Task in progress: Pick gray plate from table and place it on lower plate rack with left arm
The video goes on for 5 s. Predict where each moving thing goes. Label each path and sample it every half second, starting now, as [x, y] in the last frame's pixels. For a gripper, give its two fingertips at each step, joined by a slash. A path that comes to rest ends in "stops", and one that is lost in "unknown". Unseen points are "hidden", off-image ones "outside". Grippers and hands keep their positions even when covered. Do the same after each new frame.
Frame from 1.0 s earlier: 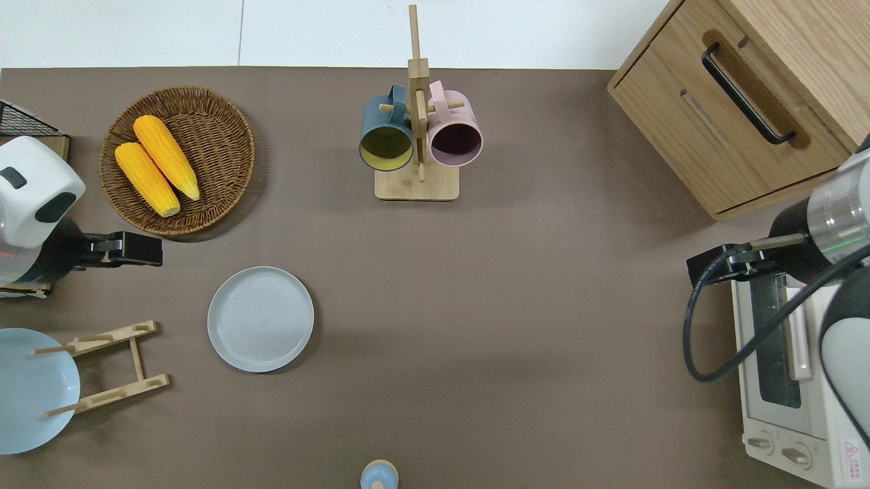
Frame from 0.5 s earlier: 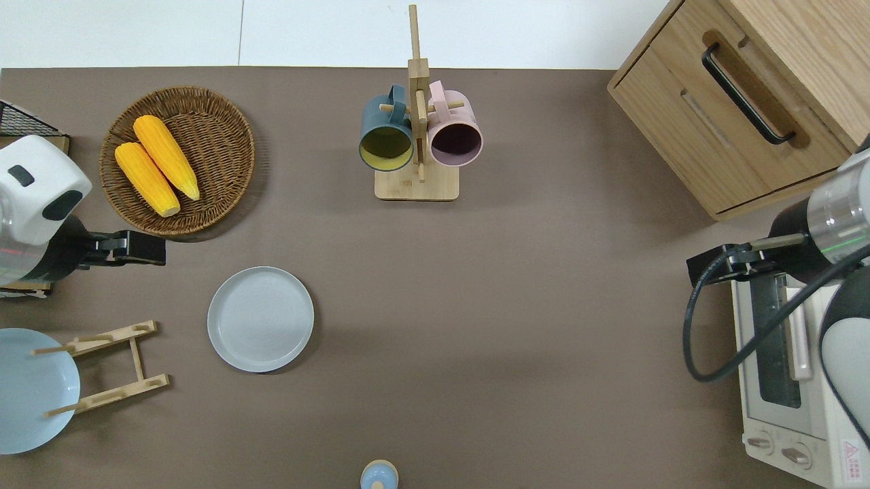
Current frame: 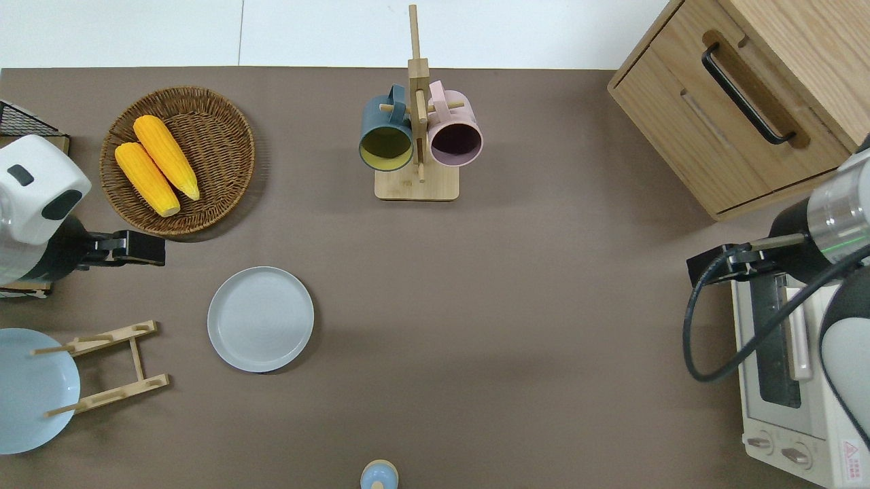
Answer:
gray plate: [261, 319] [261, 319] [261, 319] [261, 319] [261, 319] [261, 319] [261, 319] [261, 318] [253, 309] [227, 308] [178, 324]
robot's left gripper: [161, 258]/[91, 263] [191, 275]/[129, 283] [212, 301]/[157, 312] [223, 322]/[172, 335] [231, 332]/[183, 345] [226, 334]/[203, 341] [217, 335]/[216, 336] [217, 334]/[215, 335] [203, 320]/[202, 320] [172, 320]/[170, 320] [122, 330]/[119, 331]

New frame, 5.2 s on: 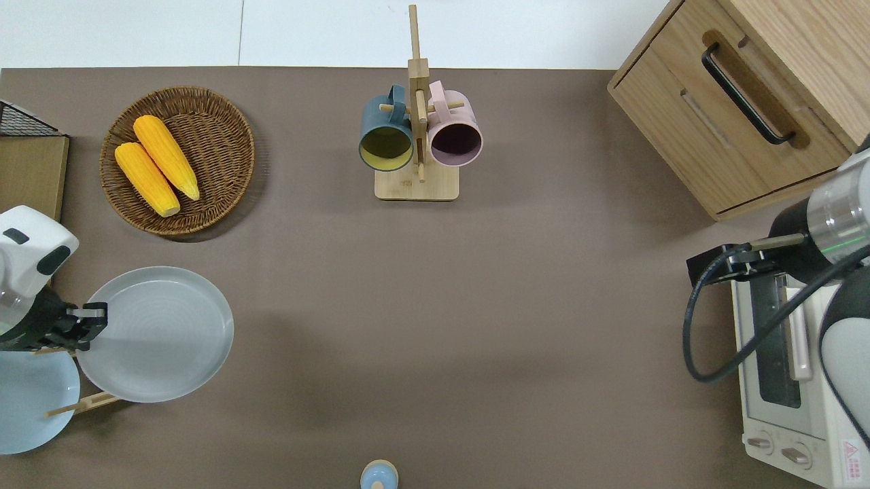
gray plate: [155, 334] [77, 350] [41, 357] [51, 365] [72, 367] [82, 364] [92, 362] stops
robot's left gripper: [90, 342]/[88, 343] outside outside outside [8, 377]/[5, 378] [20, 377]/[18, 378] [35, 373]/[32, 373] [53, 369]/[15, 378] [71, 359]/outside [89, 327]/[4, 342] [165, 305]/[94, 316]

